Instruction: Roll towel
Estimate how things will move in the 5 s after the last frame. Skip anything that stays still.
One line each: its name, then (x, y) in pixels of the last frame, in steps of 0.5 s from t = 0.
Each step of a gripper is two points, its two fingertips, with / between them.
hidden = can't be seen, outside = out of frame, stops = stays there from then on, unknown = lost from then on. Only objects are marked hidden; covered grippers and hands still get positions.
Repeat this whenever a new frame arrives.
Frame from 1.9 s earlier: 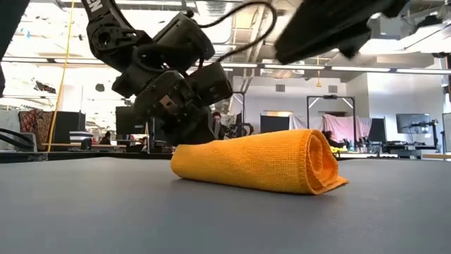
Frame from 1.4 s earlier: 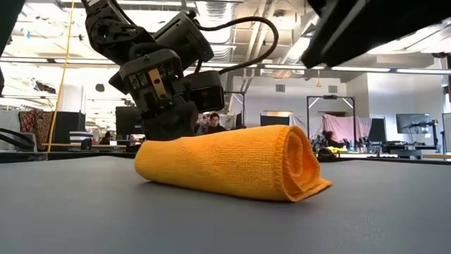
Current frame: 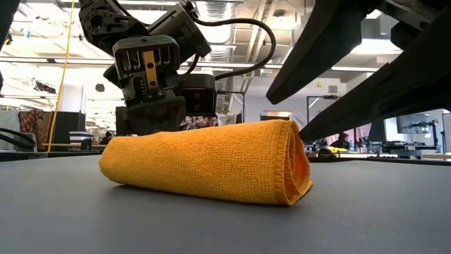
orange towel: (209, 162) (207, 161) (208, 165) (221, 163) (242, 162) (263, 161) (279, 159) (279, 160) (279, 161) (276, 157) (249, 161)
robot's left gripper: (139, 212)/(139, 212) (139, 212)/(139, 212) (145, 205)/(145, 205) (170, 168)/(170, 168) (213, 128)/(213, 128) (189, 62)/(189, 62) (204, 102)/(203, 100) (197, 133)/(185, 113) (216, 141)/(203, 129) (205, 158)/(204, 156) (168, 161)/(168, 161)
robot's right gripper: (288, 166)/(260, 123) (262, 175)/(236, 137) (240, 165)/(239, 163) (280, 178)/(280, 178) (301, 187)/(301, 188) (300, 165)/(301, 165) (304, 161)/(304, 162) (305, 163)/(306, 163) (306, 164)/(306, 165) (311, 158)/(311, 160) (315, 201)/(315, 202)

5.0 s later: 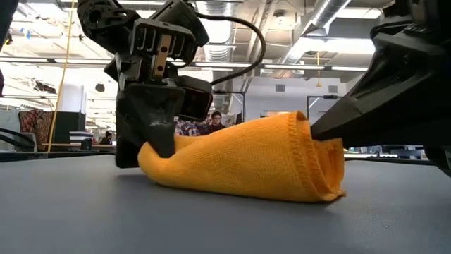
orange towel: (249, 161) (252, 161) (254, 161) (254, 161) (255, 160) (255, 160) (263, 160) (270, 158) (270, 152) (257, 151) (242, 159)
robot's left gripper: (168, 161)/(168, 161) (193, 125)/(194, 96) (186, 134)/(185, 102) (202, 56)/(177, 46) (181, 124)/(149, 138) (194, 116)/(166, 138) (213, 152)/(189, 172) (206, 154)/(205, 154) (199, 150)/(199, 150) (190, 150)/(190, 150) (182, 154)/(181, 154)
robot's right gripper: (315, 201)/(315, 202) (316, 219)/(317, 220) (317, 220)/(317, 220) (313, 220)/(313, 221) (311, 219)/(311, 219) (310, 218)/(310, 219) (304, 215)/(304, 215) (318, 210)/(326, 221) (393, 176)/(398, 193) (266, 59)/(269, 79) (261, 156)/(263, 157)

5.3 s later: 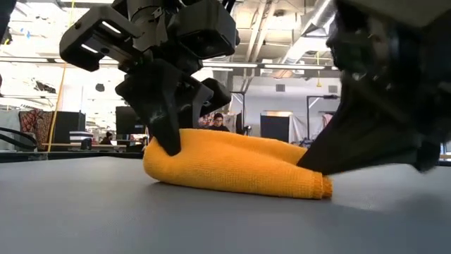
orange towel: (234, 164) (234, 157) (240, 160) (239, 164) (232, 164) (210, 154) (161, 127) (100, 107) (67, 116) (35, 125) (24, 134)
robot's left gripper: (187, 157)/(177, 155) (218, 96)/(203, 85) (253, 122)/(237, 109) (259, 122)/(244, 110) (245, 179)/(234, 176) (198, 192)/(196, 191) (187, 125)/(187, 125) (99, 115)/(99, 114) (47, 141)/(48, 141) (29, 130)/(30, 129) (17, 137)/(18, 136)
robot's right gripper: (295, 193)/(296, 194) (300, 213)/(301, 214) (291, 182)/(294, 186) (295, 59)/(298, 70) outside outside outside (293, 13)/(295, 25) outside/(220, 4) outside outside

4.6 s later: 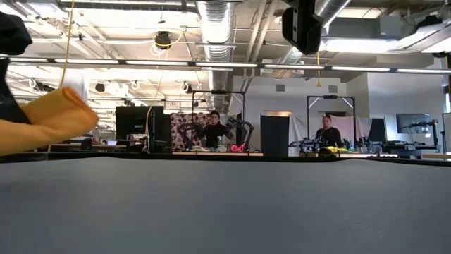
orange towel: (28, 127) (23, 136) (22, 141) (24, 143) (21, 148) (19, 148) (12, 149) (6, 149) (6, 149) (4, 150) (2, 151)
robot's left gripper: (28, 127)/(28, 127) (17, 138)/(17, 138) (15, 143)/(16, 143) (26, 144)/(27, 143) (19, 152)/(20, 152) (18, 152)/(19, 153) outside outside (42, 107)/(34, 102) (59, 149)/(59, 149) (31, 158)/(31, 158)

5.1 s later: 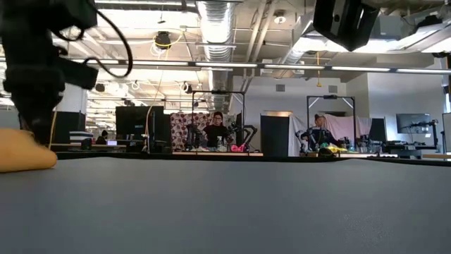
robot's left gripper: (43, 146)/(43, 146) (34, 120)/(34, 120) outside outside outside outside outside (47, 73)/(47, 73) (138, 43)/(138, 43) (119, 37)/(119, 37) (118, 62)/(118, 62)
robot's right gripper: outside outside outside outside outside/(225, 3) outside/(223, 0) outside outside (210, 29)/(210, 29) (269, 45)/(269, 46) (294, 81)/(294, 81)

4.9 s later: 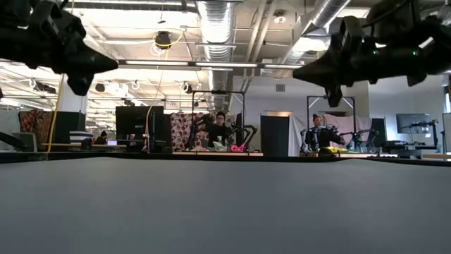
robot's left gripper: (116, 61)/(116, 61) (121, 71)/(121, 71) (121, 77)/(121, 77) stops
robot's right gripper: (292, 79)/(292, 79) (306, 102)/(306, 103) (315, 115)/(315, 115) (331, 119)/(331, 120) (343, 102)/(343, 102) stops

